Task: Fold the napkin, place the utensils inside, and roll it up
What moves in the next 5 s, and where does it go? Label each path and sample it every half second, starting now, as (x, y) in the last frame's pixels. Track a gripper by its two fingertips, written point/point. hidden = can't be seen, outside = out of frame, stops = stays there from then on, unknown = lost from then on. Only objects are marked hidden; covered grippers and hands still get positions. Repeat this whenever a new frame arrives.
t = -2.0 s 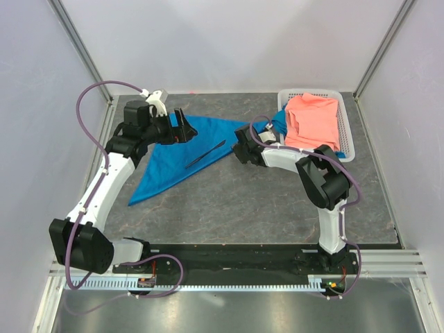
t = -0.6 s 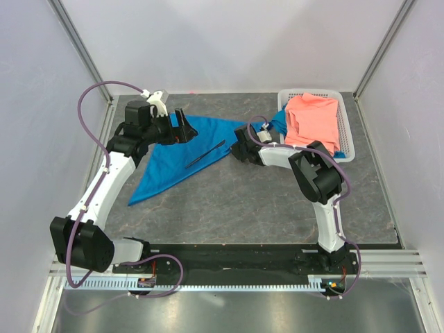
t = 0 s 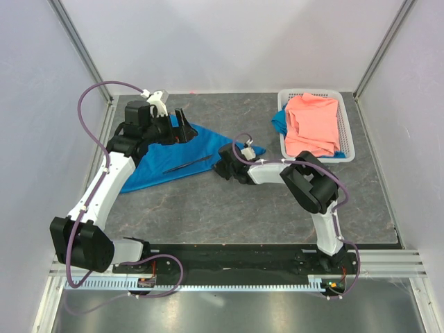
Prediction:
robot's right gripper: (214, 167)/(214, 167) (230, 157)/(238, 166) (262, 156)/(268, 165) (259, 155)/(265, 163) (260, 150)/(264, 158) (258, 151)/(262, 158) (260, 154)/(265, 160) (258, 150)/(263, 157) (258, 148)/(262, 156) (259, 150)/(261, 154) (260, 154)/(261, 155)

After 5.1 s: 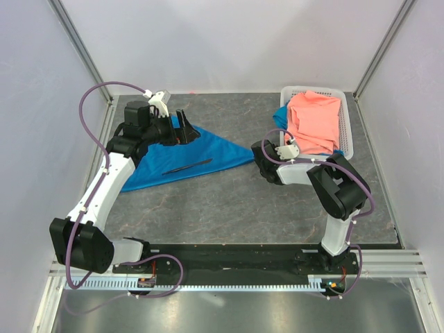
black knife: (187, 166) (194, 167) (198, 168) stops
robot's right gripper: (261, 155)/(261, 155) (269, 160)/(269, 160) (274, 161)/(274, 161) (249, 156)/(249, 156) (210, 159)/(210, 159) (189, 161)/(189, 161) (184, 163)/(184, 163) (182, 165)/(183, 166) (181, 164)/(191, 167) (222, 157)/(229, 160) (224, 163)/(229, 164)

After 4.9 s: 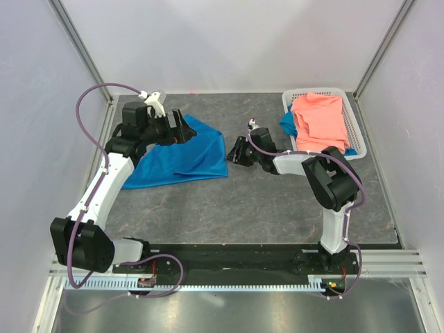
blue napkin: (180, 154) (180, 154) (180, 154) (180, 154) (188, 155) (213, 157) (220, 158) stops
black knife: (199, 169) (199, 169) (199, 169) (199, 169) (207, 170) (231, 174) (236, 177) stops
robot's left gripper: (177, 135)/(195, 133) (177, 135)/(195, 133) (177, 135)/(195, 133) (177, 135)/(195, 133) (177, 136)/(195, 134) (185, 139)/(203, 138) (157, 169)/(172, 160) (147, 184)/(155, 173) (150, 185)/(155, 175) (149, 183)/(152, 173) (150, 180)/(152, 175)
robot's right gripper: (225, 159)/(231, 161) (224, 165)/(229, 166) (224, 164)/(227, 165) (226, 165)/(226, 165) (234, 165)/(234, 165) (263, 172)/(263, 172) (265, 173)/(274, 176) (262, 165)/(273, 168) (260, 165)/(271, 168) stops

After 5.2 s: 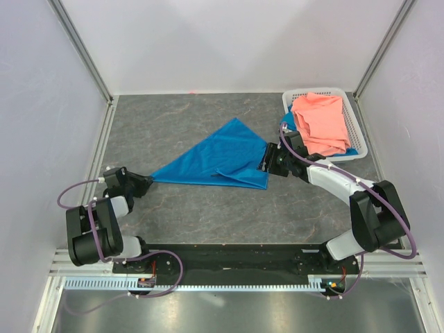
blue napkin: (221, 158) (221, 158) (224, 157) (231, 157) (236, 156) stops
robot's left gripper: (151, 180)/(152, 177) (151, 178)/(151, 178) (169, 167)/(169, 167) (217, 155)/(217, 155) (247, 156)/(247, 156) (259, 165)/(259, 165) (262, 173)/(262, 173) (264, 179)/(264, 179) (262, 176)/(272, 177) (230, 157)/(242, 157) (203, 182)/(216, 177)
robot's right gripper: (258, 168)/(269, 171) (258, 168)/(268, 171) (258, 169)/(268, 171) (258, 168)/(269, 170) (262, 170)/(273, 172) (265, 170)/(277, 173) (267, 170)/(279, 173) (268, 171)/(280, 175) (269, 170)/(282, 174) (269, 183)/(281, 188) (263, 186)/(274, 191)

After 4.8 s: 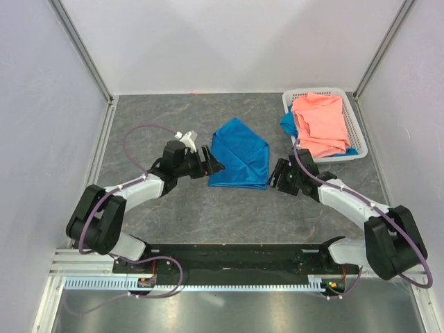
robot's left gripper: (211, 170)/(224, 167) (203, 186)/(216, 181) (203, 186)/(215, 181) (204, 187)/(215, 182) (204, 187)/(215, 182) (205, 185)/(212, 182) (210, 182)/(211, 182) (211, 182)/(211, 182) (210, 184)/(210, 184) stops
robot's right gripper: (267, 184)/(278, 188) (263, 183)/(274, 188) (267, 180)/(273, 183) (265, 177)/(269, 179) (263, 177)/(265, 178) (264, 177)/(265, 178) (264, 179)/(267, 180) (263, 179)/(274, 181) (233, 186)/(246, 179) (212, 203)/(222, 190) (213, 196)/(223, 184)

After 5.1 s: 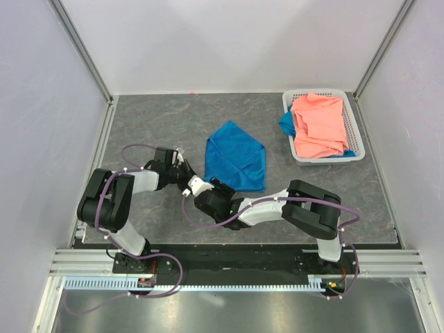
blue napkin: (235, 159) (233, 159) (231, 159) (231, 156) (230, 161) (229, 169) (228, 178) stops
robot's left gripper: (206, 185)/(206, 185) (203, 183)/(203, 183) (202, 181)/(202, 181) (192, 180)/(202, 172) (181, 183)/(193, 177) (185, 185)/(197, 183) (194, 192)/(208, 195) (198, 192)/(212, 197) (201, 193)/(212, 196) (204, 194)/(210, 196) (209, 194)/(209, 194)
robot's right gripper: (214, 195)/(223, 183) (221, 191)/(228, 184) (223, 187)/(226, 184) (220, 183)/(220, 183) (217, 192)/(217, 192) (219, 202)/(219, 202) (220, 206)/(220, 206) (223, 206)/(223, 206) stops

